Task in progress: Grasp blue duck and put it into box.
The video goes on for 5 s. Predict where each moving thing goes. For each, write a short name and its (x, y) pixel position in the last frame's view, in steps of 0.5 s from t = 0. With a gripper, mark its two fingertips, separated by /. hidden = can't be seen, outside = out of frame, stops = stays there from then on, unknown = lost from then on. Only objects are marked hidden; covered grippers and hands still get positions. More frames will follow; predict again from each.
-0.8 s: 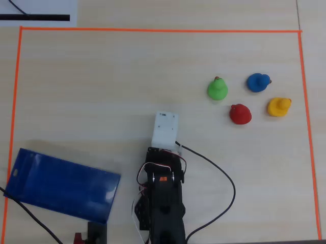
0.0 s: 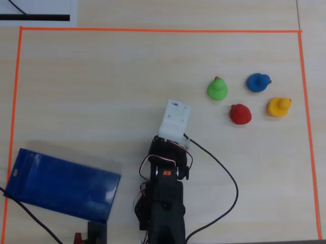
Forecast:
blue duck: (258, 82) hidden hidden hidden (258, 84) (223, 70) hidden hidden hidden (92, 198) (100, 199)
black robot gripper: (168, 131)/(172, 132) (223, 72)/(242, 88) (257, 44)/(282, 68) (257, 62)/(274, 83) (258, 75)/(268, 87) (223, 64)/(234, 73) (138, 104)/(149, 108) (81, 167)/(93, 166) (69, 188)/(90, 185) (87, 151)/(115, 151) (135, 111)/(152, 115)

